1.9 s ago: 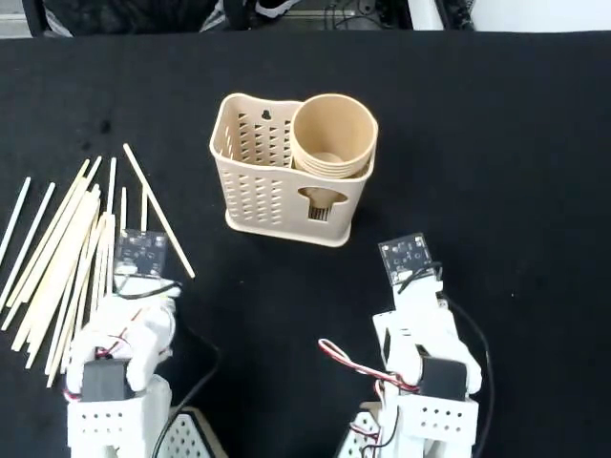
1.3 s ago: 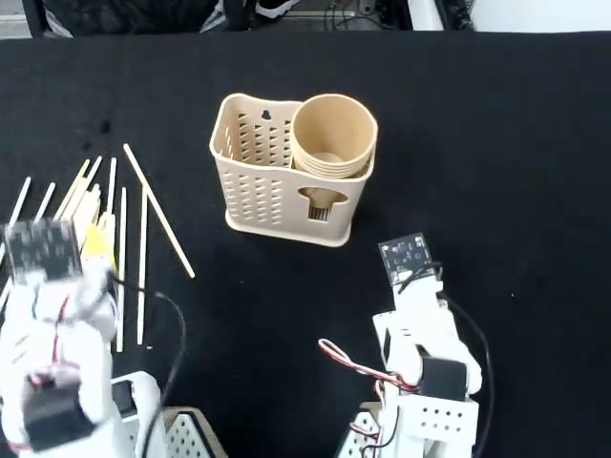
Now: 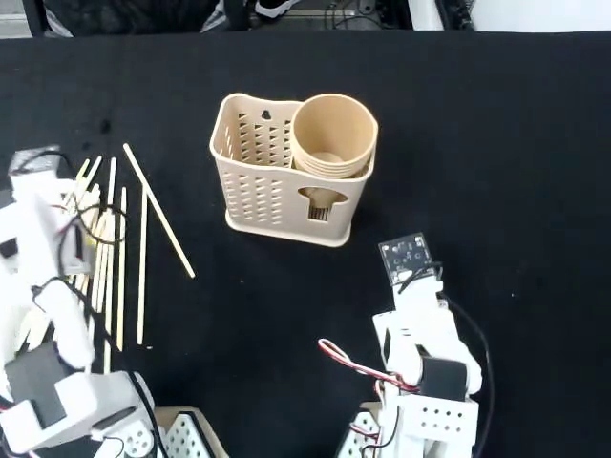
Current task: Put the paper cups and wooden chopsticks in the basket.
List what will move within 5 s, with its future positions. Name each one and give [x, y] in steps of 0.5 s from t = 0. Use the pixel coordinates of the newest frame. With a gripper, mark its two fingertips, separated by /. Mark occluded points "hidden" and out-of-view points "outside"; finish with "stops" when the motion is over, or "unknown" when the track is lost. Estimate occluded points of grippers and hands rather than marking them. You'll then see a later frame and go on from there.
wooden chopstick: [49, 232] [50, 232] [51, 232] [37, 219] [25, 210] [11, 181] hidden hidden hidden [197, 56] [244, 85]
wooden chopstick: [62, 229] [60, 229] [58, 229] [44, 224] [32, 216] [17, 185] hidden hidden hidden [193, 56] [236, 85]
wooden chopstick: [54, 269] [56, 268] [57, 267] [57, 284] [59, 284] [65, 285] [63, 287] [67, 288] [73, 286] stops
wooden chopstick: [63, 281] [68, 282] [73, 284] [73, 284] [73, 284] [72, 285] [71, 289] [74, 290] stops
wooden chopstick: [45, 254] [45, 254] [46, 254] [34, 246] [24, 243] [18, 242] [50, 267] [102, 324] [114, 360] [118, 370] [118, 370]
wooden chopstick: [63, 263] [59, 259] [55, 254] [43, 248] [33, 245] [24, 241] [56, 256] [118, 280] [124, 282] stops
wooden chopstick: [73, 286] [79, 284] [85, 281] [85, 281] [85, 281] [84, 282] [83, 284] [88, 282] [95, 282] stops
left gripper: [46, 243]/[92, 244] [36, 247]/[80, 245] [27, 250]/[69, 246] [31, 243]/[52, 239] [23, 235]/[42, 228] [12, 191]/[28, 188] [0, 155]/[8, 153] [0, 122]/[1, 118] [79, 83]/[88, 76] [190, 55]/[209, 47] [233, 79]/[255, 76]
right gripper: [401, 281]/[412, 279] [401, 281]/[412, 279] [401, 281]/[412, 279] [401, 281]/[412, 279] [401, 280]/[412, 277] [400, 279]/[412, 276] [396, 293]/[408, 288] [392, 279]/[403, 275] [395, 275]/[406, 271] stops

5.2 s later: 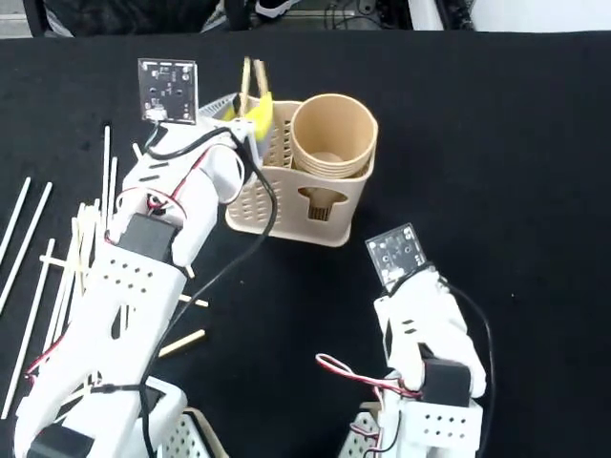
wooden chopstick: [73, 286] [73, 286] [73, 286] [75, 285] [78, 283] [80, 258] [74, 194] [84, 113] [181, 81] [231, 115] [227, 137]
wooden chopstick: [124, 281] [124, 281] [124, 281] [123, 288] [120, 297] [121, 300] [141, 289] [157, 286] stops
left gripper: [237, 94]/[269, 93] [150, 97]/[187, 92] [55, 196]/[90, 196] [55, 219]/[89, 217] [59, 235]/[87, 231] [67, 203]/[82, 200] [61, 151]/[76, 149] [74, 102]/[90, 98] [168, 60]/[185, 58] [219, 94]/[244, 96] [142, 124]/[178, 122]

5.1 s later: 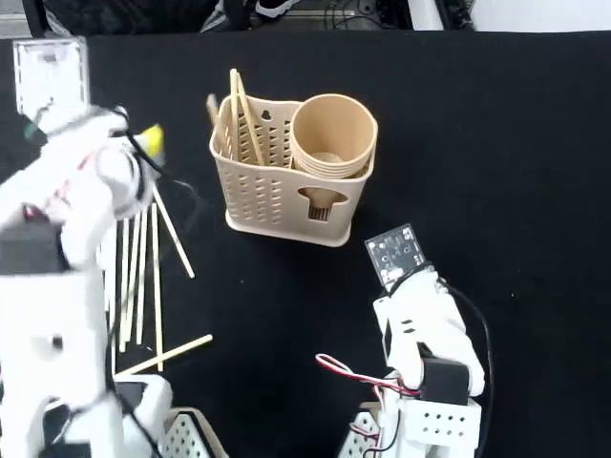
wooden chopstick: [225, 138] [234, 127] stops
wooden chopstick: [84, 282] [84, 282] [69, 272] [55, 261] [40, 250] [43, 174] [91, 111] [167, 74] [185, 63] [188, 79] [229, 121]
wooden chopstick: [94, 279] [94, 279] [74, 276] [55, 274] [36, 272] [61, 254] [71, 246] stops
left gripper: [122, 130]/[158, 126] [55, 200]/[90, 198] [50, 195]/[78, 193] [45, 190]/[66, 188] [40, 185]/[54, 183] [37, 136]/[49, 134] [74, 87]/[87, 83] [139, 46]/[153, 41] [151, 23]/[164, 18] [166, 54]/[179, 48] [139, 107]/[171, 102]

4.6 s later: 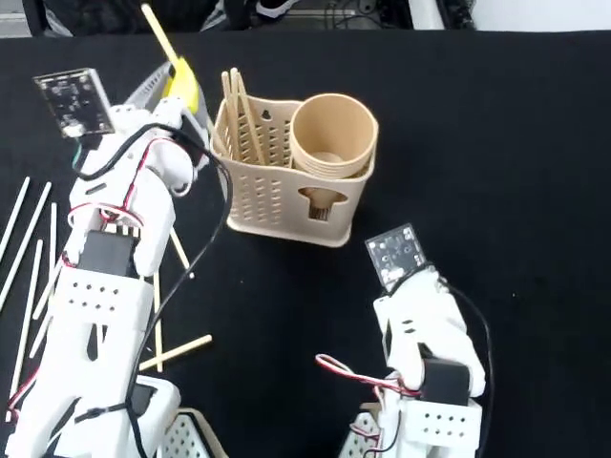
wooden chopstick: [188, 84] [239, 130] stops
wooden chopstick: [107, 235] [107, 235] [107, 235] [107, 235] [107, 235] [107, 235] [95, 218] [76, 191] [57, 164] [58, 119] [79, 73]
wooden chopstick: [71, 246] [71, 246] [71, 246] [71, 246] [72, 245] [73, 244] [67, 229] [58, 203] [49, 177] [50, 118] [67, 56]
left gripper: [170, 63]/[182, 57] [132, 118]/[168, 114] [46, 208]/[79, 208] [65, 221]/[93, 223] [72, 205]/[92, 208] [76, 197]/[93, 201] [70, 181]/[86, 184] [59, 154]/[74, 156] [48, 127]/[62, 128] [37, 86]/[54, 81] [42, 47]/[62, 36]

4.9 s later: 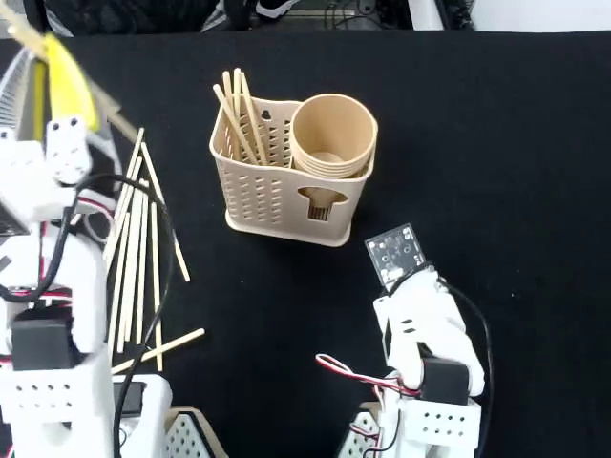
wooden chopstick: [69, 74] [121, 69] [174, 64] [220, 68] [239, 110] [246, 127] stops
wooden chopstick: [55, 53] [116, 66] [177, 78] [228, 93] [240, 119] [244, 130] stops
wooden chopstick: [128, 269] [128, 269] [128, 269] [128, 269] [128, 269] [125, 268] [121, 267] [116, 265] [90, 233] [97, 196] [140, 148]
wooden chopstick: [142, 263] [142, 263] [142, 263] [142, 263] [142, 263] [138, 263] [131, 263] [123, 263] [139, 261] [139, 261] [158, 271]
left gripper: [29, 46]/[50, 34] [94, 53]/[113, 44] [159, 59]/[176, 53] [212, 69]/[229, 65] [215, 92]/[244, 89] [195, 125]/[225, 124] [159, 165]/[184, 166] [124, 205]/[143, 208] [109, 177]/[121, 179] [107, 145]/[120, 145] [136, 112]/[151, 109]

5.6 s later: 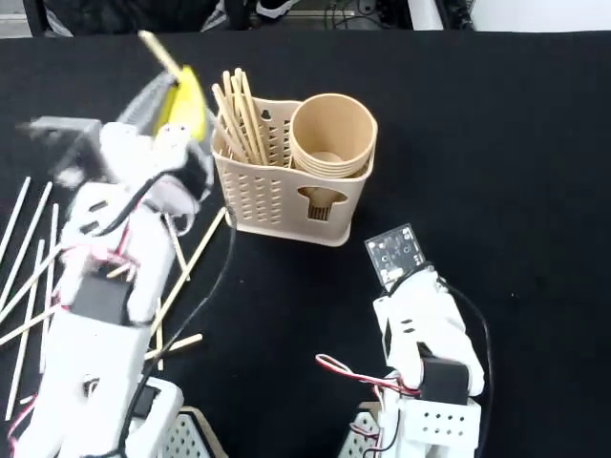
wooden chopstick: [157, 286] [157, 286] [157, 286] [157, 286] [130, 274] [113, 228] [98, 173] [123, 116] [183, 80] [234, 87] [248, 124]
wooden chopstick: [191, 92] [227, 124] [233, 132] stops
left gripper: [170, 73]/[187, 66] [208, 99]/[236, 94] [164, 145]/[201, 144] [130, 208]/[161, 214] [141, 213]/[157, 215] [122, 177]/[135, 178] [95, 131]/[110, 131] [106, 89]/[125, 86] [165, 63]/[184, 59] [221, 71]/[244, 68] [228, 98]/[264, 95]

